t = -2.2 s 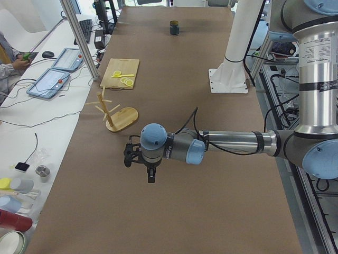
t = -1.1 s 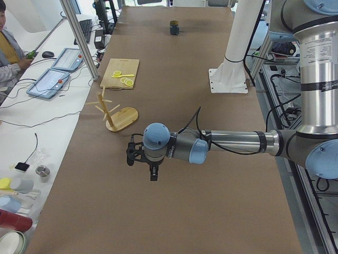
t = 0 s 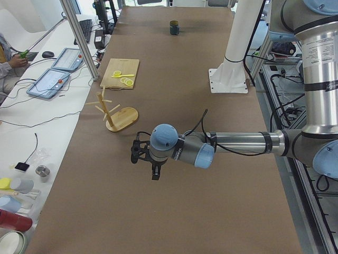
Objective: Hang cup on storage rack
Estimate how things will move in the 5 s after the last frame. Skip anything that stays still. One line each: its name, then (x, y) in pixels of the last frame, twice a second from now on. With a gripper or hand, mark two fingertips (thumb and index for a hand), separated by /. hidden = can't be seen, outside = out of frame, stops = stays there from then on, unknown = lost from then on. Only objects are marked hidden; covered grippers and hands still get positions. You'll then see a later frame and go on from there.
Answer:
dark teal mug with yellow interior: (174, 28) (174, 28) (174, 28) (174, 28) (174, 28) (174, 28) (173, 28) (171, 30) (171, 45) (172, 59) (172, 69)
reacher stick with green handle: (43, 36) (44, 36) (45, 36) (43, 35) (39, 33) (34, 31) (31, 28) (29, 24) (33, 26) (36, 27) (41, 30)
hand on the left: (22, 57)/(27, 60) (24, 59)/(29, 61) (26, 61)/(30, 63) (23, 62)/(28, 63) (18, 60)/(22, 62) (12, 59)/(16, 62) (9, 57)/(13, 59) (7, 55)/(11, 57) (12, 56)/(16, 59) (17, 58)/(21, 61) (24, 58)/(28, 60)
hand on the right: (21, 54)/(26, 57) (24, 54)/(29, 56) (27, 54)/(31, 56) (27, 54)/(31, 56) (24, 54)/(29, 56) (21, 54)/(26, 56) (17, 54)/(23, 56) (14, 54)/(20, 57) (18, 55)/(24, 58) (23, 56)/(28, 59) (28, 55)/(33, 57)
robot's left gripper: (154, 175)/(156, 156) (154, 175)/(156, 155) (154, 174)/(156, 155) (154, 175)/(156, 156) (154, 174)/(156, 155) (154, 175)/(156, 156) (154, 175)/(156, 156) (154, 175)/(156, 156) (152, 171)/(155, 152) (151, 168)/(154, 149) (151, 166)/(155, 148)
robot's right gripper: (172, 7)/(172, 3) (172, 9)/(171, 6) (172, 14)/(171, 10) (175, 19)/(173, 16) (176, 23)/(174, 19) (176, 24)/(174, 21) (174, 25)/(174, 24) (170, 25)/(170, 25) (166, 37)/(166, 37) (170, 56)/(170, 55) (172, 66)/(172, 66)

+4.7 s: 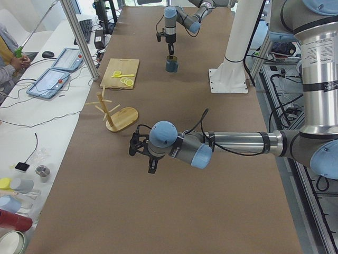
dark teal mug with yellow interior: (172, 64) (172, 71) (171, 74) (170, 75) hidden hidden hidden hidden (170, 75) stops
reacher stick with green handle: (37, 27) (43, 31) (42, 32) (38, 31) (33, 30) (27, 28) (22, 27) (21, 27) stops
hand on the left: (19, 58)/(23, 61) (26, 57)/(30, 59) (26, 58)/(29, 59) (20, 59)/(24, 61) (15, 60)/(19, 62) (10, 61)/(15, 64) (7, 62)/(11, 65) (6, 61)/(10, 64) (5, 59)/(10, 62) stops
hand on the right: (24, 56)/(30, 60) (30, 55)/(35, 56) (30, 54)/(35, 56) (26, 55)/(31, 58) (21, 56)/(26, 60) (16, 57)/(21, 61) (12, 58)/(17, 62) (12, 57)/(17, 60) (12, 56)/(17, 59) (13, 55)/(18, 58) (13, 54)/(19, 57)
robot's left gripper: (151, 167)/(155, 149) (152, 166)/(155, 147) (151, 160)/(155, 142) (146, 136)/(153, 120) (145, 101)/(155, 89) (148, 79)/(159, 70) (158, 78)/(168, 70) (164, 80)/(173, 74) (169, 81)/(177, 76) stops
robot's right gripper: (171, 59)/(171, 59) (172, 68)/(172, 68) (172, 70)/(171, 68) (168, 63)/(167, 58) (160, 48)/(159, 44) (158, 35)/(157, 31) (155, 21)/(155, 17) (155, 13)/(155, 9) stops

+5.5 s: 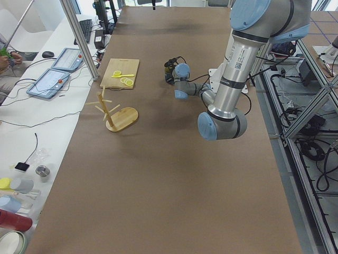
dark teal mug with yellow interior: (170, 75) (170, 75) (170, 75) (169, 73) (161, 70) (151, 68) (139, 68) (128, 72) (119, 75) (112, 75) (107, 76)
reacher stick with green handle: (19, 24) (23, 25) (27, 27) (35, 29) (37, 29) (36, 28) (37, 28) (38, 30) (38, 30) (35, 29) (33, 28)
hand on the left: (5, 57)/(9, 60) (8, 57)/(12, 60) (11, 58)/(15, 60) (15, 57)/(19, 60) (18, 58)/(22, 61) (20, 59)/(25, 62) (21, 60)/(25, 62) (20, 60)/(25, 62) (19, 60)/(23, 62) (16, 60)/(20, 62) (16, 59)/(19, 62)
hand on the right: (14, 54)/(21, 57) (16, 55)/(22, 58) (18, 56)/(24, 59) (22, 56)/(27, 60) (25, 56)/(31, 58) (29, 56)/(35, 56) (30, 56)/(36, 56) (28, 57)/(34, 58) (26, 57)/(32, 60) (23, 58)/(29, 61) (22, 58)/(28, 62)
robot's left gripper: (169, 80)/(176, 76) (171, 80)/(177, 76) (172, 80)/(176, 77) (173, 78)/(176, 76) (170, 75)/(172, 73) (157, 71)/(159, 69) (145, 72)/(147, 69) (138, 73)/(138, 70) (129, 74)/(129, 71) (121, 73)/(119, 70) (115, 74)/(113, 72)

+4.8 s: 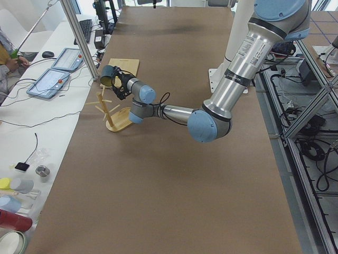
dark teal mug with yellow interior: (108, 76) (105, 77) (105, 80) (106, 83) (106, 86) (107, 89) (107, 90) stops
reacher stick with green handle: (34, 28) (32, 28) (34, 28) (34, 28) (34, 28) (34, 29) (32, 28) (29, 27) (20, 26) (13, 25) (10, 26)
hand on the right: (21, 58)/(27, 62) (23, 58)/(28, 61) (25, 57)/(31, 60) (25, 57)/(31, 60) (24, 58)/(30, 61) (22, 59)/(29, 62) (21, 58)/(28, 62) (20, 58)/(27, 61) (17, 53)/(24, 54) (15, 49)/(22, 49) (14, 51)/(21, 50)
robot's left gripper: (117, 74)/(115, 71) (113, 75)/(111, 73) (113, 78)/(111, 76) (115, 85)/(113, 83) (115, 86)/(113, 85) (115, 88)/(113, 87) (115, 90)/(113, 89) (118, 92)/(112, 87) (125, 93)/(116, 84) (130, 96)/(126, 84) (116, 105)/(118, 89)

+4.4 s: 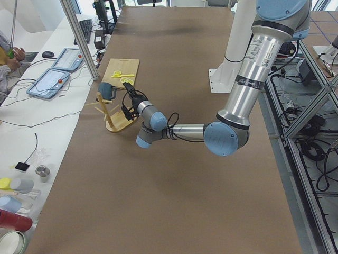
reacher stick with green handle: (14, 25) (11, 26) (8, 26) (7, 27) (8, 29) (11, 29) (13, 30) (15, 30) (16, 30) stops
hand on the left: (15, 58)/(19, 62) (16, 60)/(20, 63) (17, 62)/(21, 64) (18, 63)/(22, 65) (19, 64)/(23, 66) (19, 64)/(22, 66) (18, 63)/(22, 66) (19, 63)/(23, 66) (20, 66)/(24, 68) (20, 69)/(24, 70) (21, 70)/(24, 72)
hand on the right: (15, 49)/(22, 49) (14, 50)/(22, 50) (13, 51)/(21, 51) (14, 55)/(20, 54) (15, 58)/(20, 57) (16, 57)/(21, 58) (17, 57)/(22, 59) (18, 58)/(23, 60) (19, 58)/(24, 60) stops
robot's left gripper: (130, 95)/(124, 84) (122, 103)/(122, 88) (99, 116)/(104, 98) (88, 136)/(95, 118) (93, 147)/(100, 130) (109, 150)/(115, 133) (125, 149)/(129, 132) (143, 163)/(148, 146) (154, 179)/(157, 161) (157, 184)/(161, 166) (156, 184)/(160, 166)
robot's right gripper: (155, 8)/(155, 4) (155, 8)/(155, 4) (155, 8)/(155, 4) (155, 8)/(155, 5) (155, 8)/(155, 5) (155, 8)/(155, 5) (159, 9)/(159, 5) (163, 8)/(163, 4) (166, 7)/(167, 3) (168, 6)/(168, 2) (169, 9)/(169, 4)

